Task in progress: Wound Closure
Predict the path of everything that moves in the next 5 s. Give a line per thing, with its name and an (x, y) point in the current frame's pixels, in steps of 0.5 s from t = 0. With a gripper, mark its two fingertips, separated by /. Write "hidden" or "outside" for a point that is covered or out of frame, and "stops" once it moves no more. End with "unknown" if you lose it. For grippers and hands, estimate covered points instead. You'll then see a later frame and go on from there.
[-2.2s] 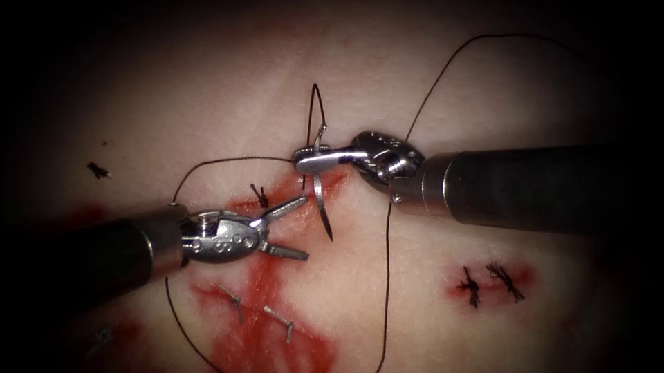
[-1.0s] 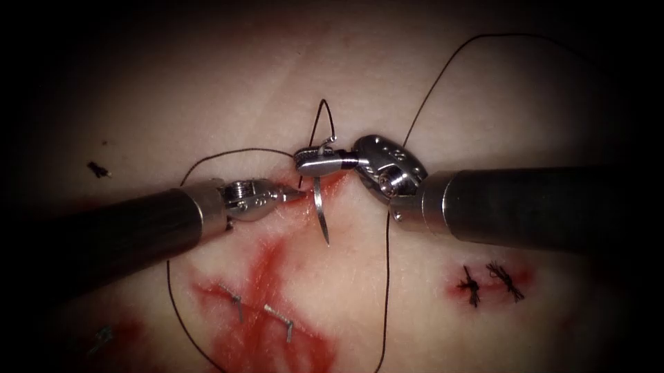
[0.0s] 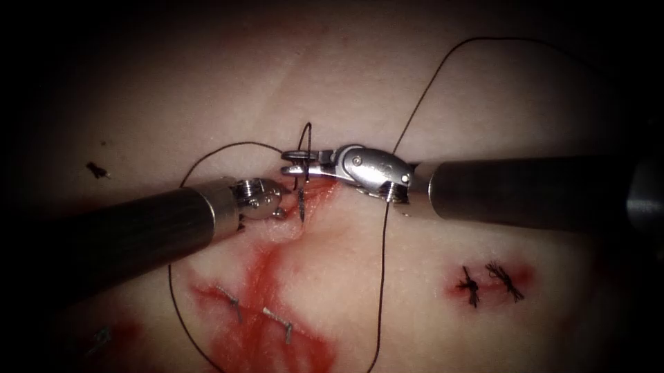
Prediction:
curved metal suture needle: (302, 188) (304, 176) (303, 177) (302, 179) (302, 178) (303, 175) (302, 173) (299, 172) (298, 172) (297, 176) (303, 179)
left gripper: (294, 192)/(289, 214) (297, 202)/(289, 218) (294, 198)/(289, 215) (290, 195)/(288, 213) (292, 200)/(291, 217) (300, 219)/(300, 230) (307, 234)/(307, 242) stops
right gripper: (282, 155)/(281, 170) (287, 145)/(286, 160) (286, 149)/(285, 163) (284, 153)/(283, 167) (283, 153)/(282, 167) (284, 147)/(283, 162) (282, 143)/(281, 158) (276, 144)/(276, 158) (274, 145)/(275, 159) (272, 154)/(274, 167) (279, 157)/(280, 170)

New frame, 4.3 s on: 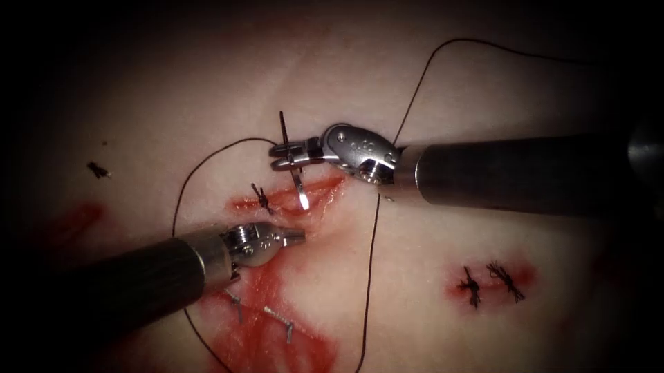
curved metal suture needle: (295, 174) (300, 178) (306, 182) (310, 187) (305, 190) (303, 192) (304, 194) (304, 196) (306, 200) (284, 214) (283, 231)
left gripper: (305, 233)/(305, 240) (304, 235)/(304, 242) (303, 237)/(303, 243) (303, 242)/(302, 248) (301, 247)/(300, 252) (300, 248)/(299, 254) (299, 249)/(298, 255) (298, 251)/(297, 256) (299, 253)/(298, 258) (295, 254)/(294, 260) (294, 238)/(293, 245)
right gripper: (270, 152)/(272, 166) (276, 156)/(278, 169) (283, 159)/(284, 171) (289, 168)/(289, 179) (285, 177)/(283, 187) (285, 184)/(283, 193) (288, 191)/(286, 199) (290, 199)/(289, 204) (292, 204)/(291, 209) (293, 233)/(291, 238) (288, 226)/(289, 240)

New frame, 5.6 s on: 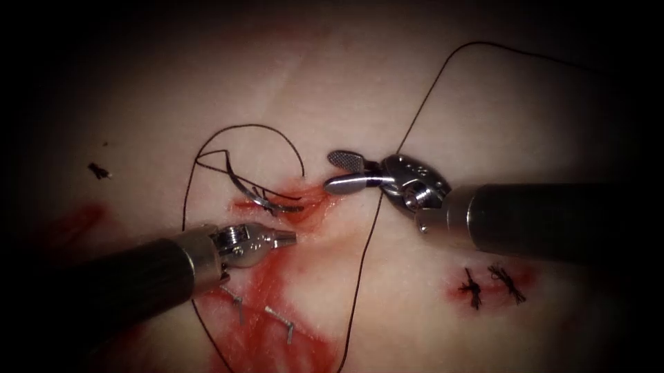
curved metal suture needle: (252, 193) (252, 192) (252, 188) (255, 180) (257, 173) (259, 168) (259, 170) (258, 166) (258, 163) (256, 166) (254, 169)
left gripper: (296, 235)/(296, 242) (285, 236)/(285, 243) (281, 208)/(286, 224) (288, 196)/(295, 215) (295, 183)/(303, 207) (299, 171)/(309, 200) (296, 176)/(307, 203) (292, 181)/(304, 206) (286, 165)/(302, 198) (296, 165)/(306, 186) (306, 164)/(309, 174)
right gripper: (328, 156)/(324, 186) (327, 175)/(317, 219) (326, 173)/(316, 218) (321, 177)/(312, 221) (315, 180)/(307, 224) (311, 184)/(302, 227) (310, 185)/(301, 228) (309, 185)/(300, 229) (308, 183)/(299, 228) (309, 178)/(299, 224) (310, 173)/(300, 220)

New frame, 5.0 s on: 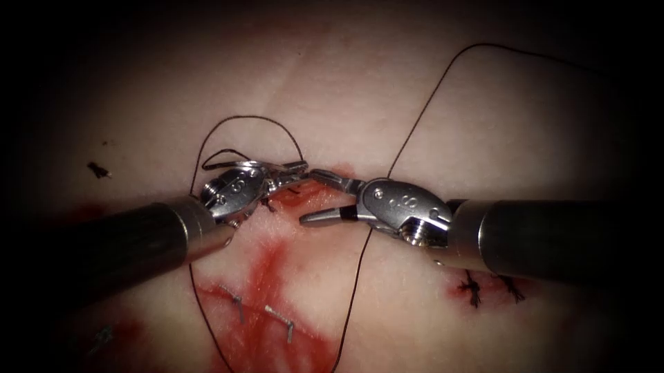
curved metal suture needle: (254, 169) (257, 172) (259, 175) (263, 176) (272, 168) (280, 161) (299, 166) (300, 175) (303, 174) (299, 171) (294, 167)
left gripper: (306, 164)/(309, 174) (306, 170)/(310, 179) (307, 176)/(310, 184) (307, 182)/(311, 193) (304, 188)/(315, 213) (302, 193)/(320, 233) (310, 193)/(312, 231) (313, 214)/(309, 238) (315, 213)/(315, 229) (315, 208)/(316, 221) (315, 202)/(316, 213)
right gripper: (310, 173)/(300, 220) (301, 174)/(293, 208) (292, 175)/(286, 197) (286, 175)/(282, 187) (289, 172)/(287, 184) (293, 168)/(292, 181) (312, 170)/(310, 184) (315, 179)/(313, 193) (317, 176)/(315, 190) (317, 170)/(316, 194) (316, 164)/(316, 199)

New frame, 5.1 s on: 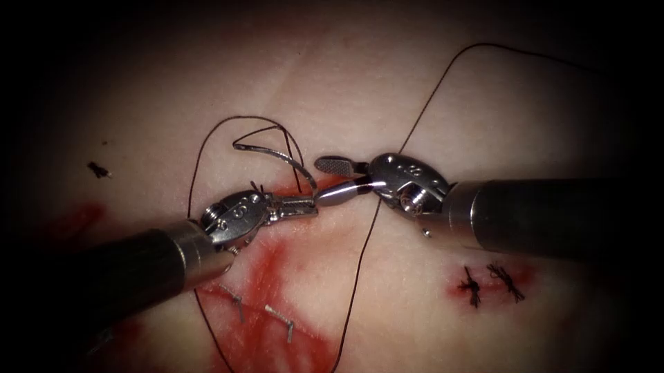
curved metal suture needle: (294, 167) (300, 164) (304, 162) (297, 164) (293, 167) (290, 170) (309, 167) (334, 161) (330, 170) (324, 175) (315, 178)
left gripper: (315, 201)/(316, 211) (319, 191)/(322, 200) (322, 183)/(325, 190) (317, 183)/(322, 190) (315, 185)/(321, 191) (313, 188)/(320, 194) (284, 161)/(330, 226) (293, 178)/(317, 238) (307, 194)/(315, 227) (300, 171)/(320, 230) (307, 174)/(322, 227)
right gripper: (315, 163)/(316, 200) (313, 152)/(305, 197) (310, 142)/(294, 190) (302, 135)/(289, 172) (300, 138)/(289, 165) (300, 143)/(292, 162) (308, 142)/(302, 158) (320, 131)/(317, 145) (316, 136)/(315, 151) (310, 140)/(311, 155) (302, 147)/(306, 162)

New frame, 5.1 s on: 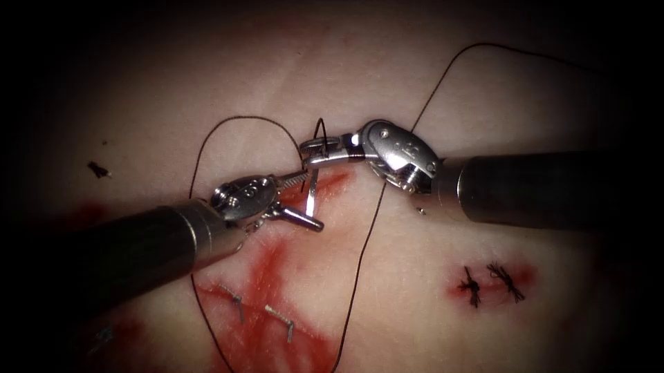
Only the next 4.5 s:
left gripper: (308, 175)/(323, 227) (325, 198)/(328, 206) (318, 194)/(321, 202) (316, 191)/(320, 198) (322, 195)/(325, 202) (323, 191)/(326, 198) (316, 193)/(320, 208) (309, 195)/(314, 219) (303, 196)/(308, 224) (298, 194)/(303, 223)
right gripper: (301, 148)/(305, 164) (302, 151)/(305, 167) (299, 139)/(302, 177) (311, 126)/(307, 174) (306, 133)/(301, 179) (300, 151)/(297, 167) (304, 147)/(302, 162) (309, 143)/(308, 156) (309, 141)/(309, 153) (302, 141)/(303, 153)

